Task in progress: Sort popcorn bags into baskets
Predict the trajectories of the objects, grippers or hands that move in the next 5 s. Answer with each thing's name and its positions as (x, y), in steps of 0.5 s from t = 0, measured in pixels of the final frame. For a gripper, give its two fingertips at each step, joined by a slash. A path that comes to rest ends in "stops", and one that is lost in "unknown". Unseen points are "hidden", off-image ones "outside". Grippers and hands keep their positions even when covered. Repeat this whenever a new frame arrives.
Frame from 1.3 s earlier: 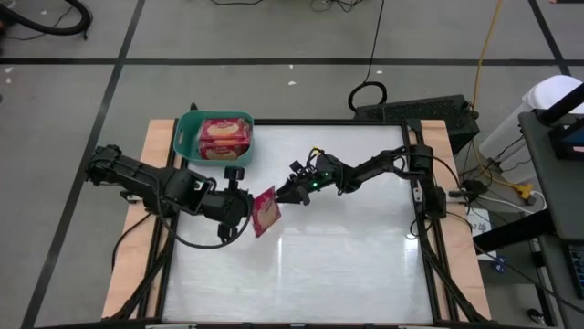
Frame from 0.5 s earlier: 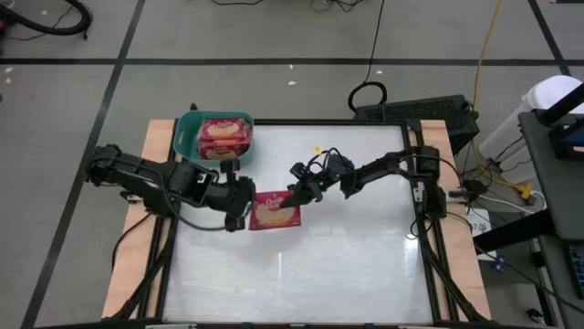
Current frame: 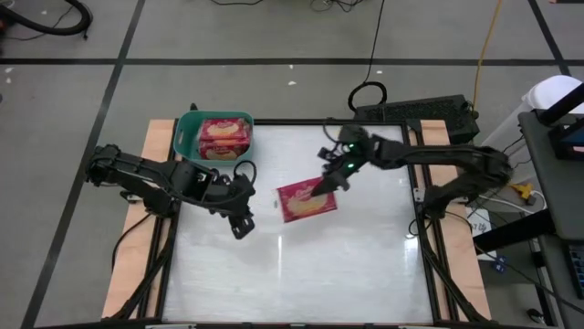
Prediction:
red popcorn bag: (307, 199) (320, 171) (333, 143) (344, 122) (342, 131) (341, 127) (320, 117) (279, 105) (248, 109) (228, 122) (220, 128)
robot's left gripper: (249, 208)/(253, 214) (290, 181)/(294, 186) (308, 155)/(312, 159) (319, 148)/(328, 154) (320, 124)/(328, 127) (331, 124)/(334, 126) (319, 122)/(320, 122) (272, 102)/(273, 102) (230, 112)/(230, 111) (218, 125)/(218, 124) (215, 130)/(217, 127)
robot's right gripper: (310, 195)/(310, 195) (341, 179)/(341, 179) (355, 132)/(355, 132) (357, 121)/(357, 121) (353, 132)/(353, 132) (351, 128)/(351, 128) (352, 127)/(351, 128) (357, 119)/(358, 121) (362, 110)/(363, 113) stops

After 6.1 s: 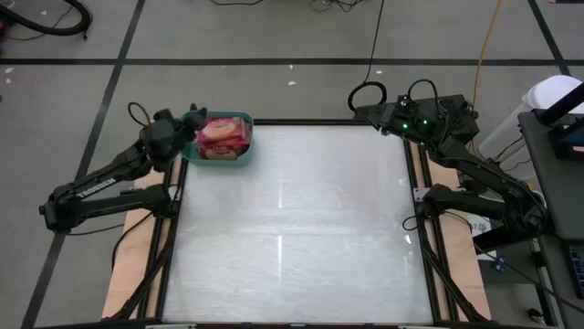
robot's left gripper: (201, 113)/(207, 108) (216, 113)/(220, 114) (226, 122)/(227, 122) (236, 146)/(236, 147) (243, 175)/(243, 175) (243, 184)/(243, 184) (244, 190)/(244, 190) (238, 190)/(238, 190) (233, 189)/(233, 189) (234, 195)/(234, 195) (227, 190)/(227, 190)
robot's right gripper: (359, 108)/(360, 112) (355, 114)/(354, 114) (347, 138)/(347, 138) (342, 162)/(342, 162) (349, 176)/(349, 176) (357, 183)/(357, 183) (360, 187)/(360, 187) (367, 185)/(367, 185) (365, 187)/(365, 187) (367, 182)/(367, 182) (367, 182)/(367, 182)

